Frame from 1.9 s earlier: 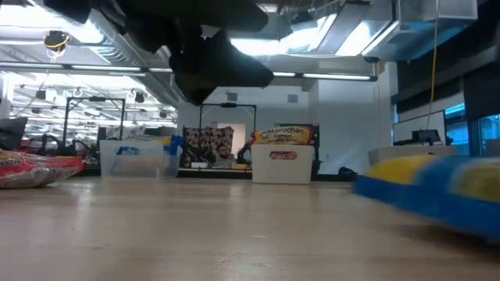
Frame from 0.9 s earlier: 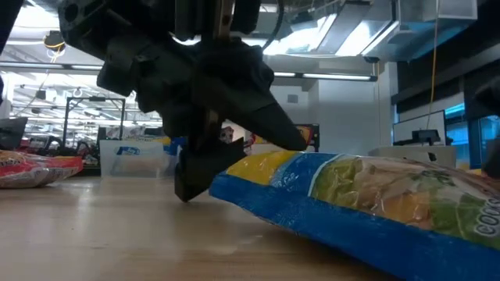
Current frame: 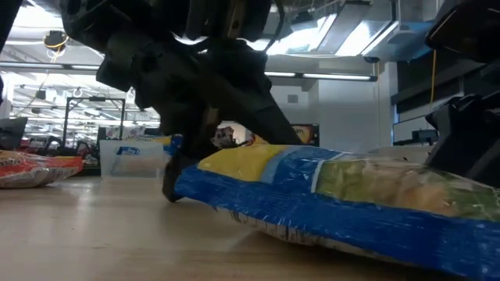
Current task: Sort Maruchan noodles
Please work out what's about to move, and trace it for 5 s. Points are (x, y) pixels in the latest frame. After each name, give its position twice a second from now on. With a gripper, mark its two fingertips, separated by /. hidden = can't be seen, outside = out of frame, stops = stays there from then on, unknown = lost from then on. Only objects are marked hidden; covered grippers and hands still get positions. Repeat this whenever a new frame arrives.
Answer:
blue soy sauce ramen packet: (359, 207) (365, 203) (365, 198) (366, 196) (326, 180) (256, 153) (187, 126) (164, 107) (174, 95) (175, 96) (176, 109)
robot's left gripper: (250, 227)/(276, 186) (230, 233)/(262, 181) (268, 220)/(296, 165) (291, 188)/(294, 181) (277, 155)/(277, 155) (197, 75)/(197, 75) (149, 80)/(149, 80) (148, 71)/(147, 71) (163, 60)/(163, 60) (175, 62)/(175, 62) (168, 60)/(160, 47)
robot's right gripper: (463, 211)/(417, 203) (445, 171)/(401, 172) (436, 215)/(394, 201) (400, 204)/(371, 193) (441, 128)/(394, 142) (413, 78)/(387, 99) (306, 131)/(309, 130) (248, 109)/(252, 124) (216, 89)/(216, 113) (193, 82)/(192, 101) (199, 114)/(199, 117)

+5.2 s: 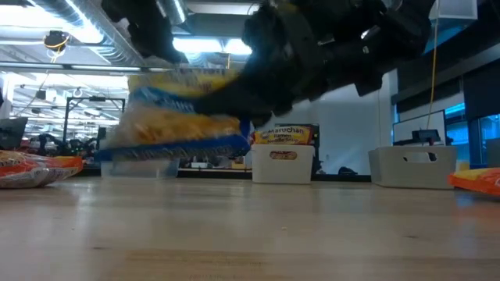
blue soy sauce ramen packet: (178, 116) (164, 105) (155, 96) (148, 76) (146, 73) (137, 72) (135, 81) (133, 92) (135, 107) (139, 133) (145, 138)
robot's left gripper: (177, 60)/(168, 40) (163, 77)/(146, 36) (159, 90)/(140, 52) (152, 91)/(135, 57) (148, 83)/(135, 58) (137, 76)/(129, 60) (120, 72)/(115, 65) (132, 91)/(129, 91) (135, 99)/(133, 100) (139, 125)/(137, 125) (143, 128)/(142, 128)
robot's right gripper: (194, 108)/(194, 110) (178, 99)/(179, 99) (168, 81)/(169, 82) (161, 66)/(162, 67) (162, 64)/(163, 66) (187, 49)/(191, 60) (255, 102)/(253, 111) (267, 121)/(267, 130) stops

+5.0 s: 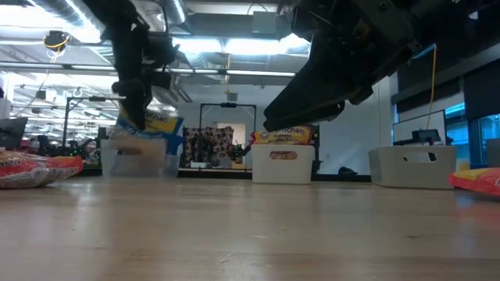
blue soy sauce ramen packet: (145, 138) (135, 145) (131, 147) stops
orange chicken ramen packet: (484, 181) (484, 181) (484, 181) (484, 181) (484, 181) (485, 181) (485, 180) (452, 184) (350, 183) (317, 183) (314, 181)
robot's left gripper: (143, 128)/(142, 128) (132, 140)/(131, 141) (128, 137)/(127, 140) (145, 110)/(146, 111) (174, 85)/(174, 76) (212, 60)/(208, 44) (217, 94)/(211, 79) (229, 117)/(224, 106) (239, 134)/(237, 123) (271, 144)/(271, 130) (266, 179)/(268, 173)
robot's right gripper: (264, 118)/(266, 128) (264, 117)/(265, 127) (264, 117)/(266, 128) (264, 117)/(266, 128) (272, 111)/(273, 121) (407, 104)/(395, 112) outside outside (360, 164)/(358, 170) (356, 113)/(357, 123) (337, 146)/(346, 172)

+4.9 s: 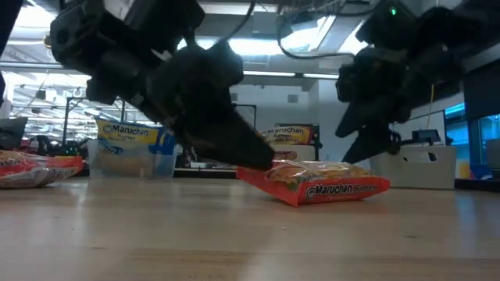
orange chicken ramen packet: (312, 183) (322, 175) (323, 170) (324, 172) (325, 172) (316, 146) (307, 93) (301, 73) (288, 66) (277, 60) (250, 42)
robot's left gripper: (269, 165)/(271, 156) (261, 198)/(265, 197) (260, 200)/(264, 200) (260, 199)/(264, 199) (262, 197)/(266, 197) (238, 168)/(236, 163) (240, 86)/(235, 64) (246, 72)/(239, 45) (250, 81)/(244, 47) (247, 72)/(235, 34) (249, 66)/(240, 36)
robot's right gripper: (337, 138)/(344, 164) (329, 156)/(337, 187) (352, 125)/(354, 172) (327, 146)/(335, 186) (320, 153)/(325, 175) (318, 142)/(319, 155) (313, 73)/(311, 85) (314, 59)/(312, 68) (311, 45)/(309, 56) (289, 54)/(289, 62) (267, 31)/(269, 42)

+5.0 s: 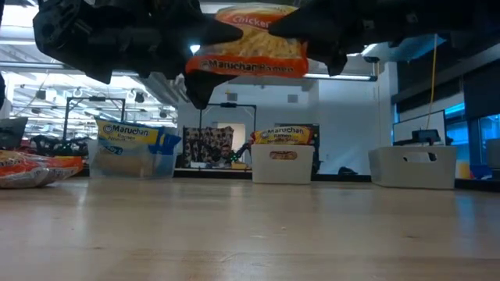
orange chicken ramen packet: (250, 42) (251, 42) (249, 80) (250, 82) (259, 78) (300, 59) (334, 62) (357, 98) (379, 133) (385, 149) (380, 152)
off-white plastic bin with handle slots: (412, 167) (412, 167) (412, 167) (412, 167) (412, 167) (412, 167) (412, 167) (410, 167) (408, 167) (401, 167) (391, 166)
robot's left gripper: (249, 66)/(240, 36) (247, 67)/(240, 47) (237, 101)/(231, 91) (237, 104)/(231, 94) (238, 101)/(232, 91) (235, 107)/(229, 93) (221, 126)/(214, 112) stops
robot's right gripper: (267, 31)/(269, 42) (279, 7)/(276, 35) (265, 12)/(265, 41) (236, 56)/(243, 75) (234, 70)/(238, 84) (256, 48)/(257, 56) (348, 56)/(348, 57) (394, 99)/(395, 96) (390, 137)/(392, 134) (370, 148)/(370, 146) (363, 144)/(363, 143)

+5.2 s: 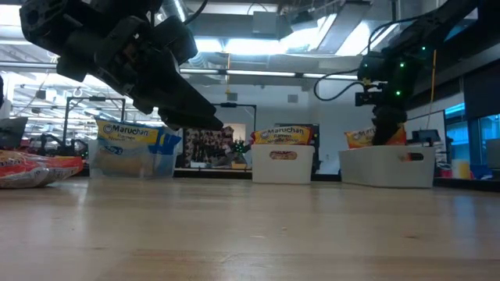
orange chicken ramen packet: (378, 153) (365, 149) (355, 152) (354, 158) (358, 161) (361, 162) stops
off-white plastic bin with handle slots: (387, 166) (375, 166) (368, 166) (366, 166) (367, 166) stops
robot's left gripper: (220, 126)/(213, 113) (223, 122)/(216, 109) (222, 123)/(216, 108) (222, 123)/(217, 108) (222, 123)/(217, 108) (222, 123)/(216, 108) (222, 123)/(216, 108) (213, 113)/(201, 93) (186, 86)/(160, 56) stops
robot's right gripper: (372, 150)/(372, 149) (366, 148)/(364, 148) (348, 149)/(347, 147) (348, 158)/(348, 157) (351, 160)/(354, 156) (361, 151)/(364, 146) (351, 124)/(356, 121) (358, 53)/(355, 70) outside outside outside

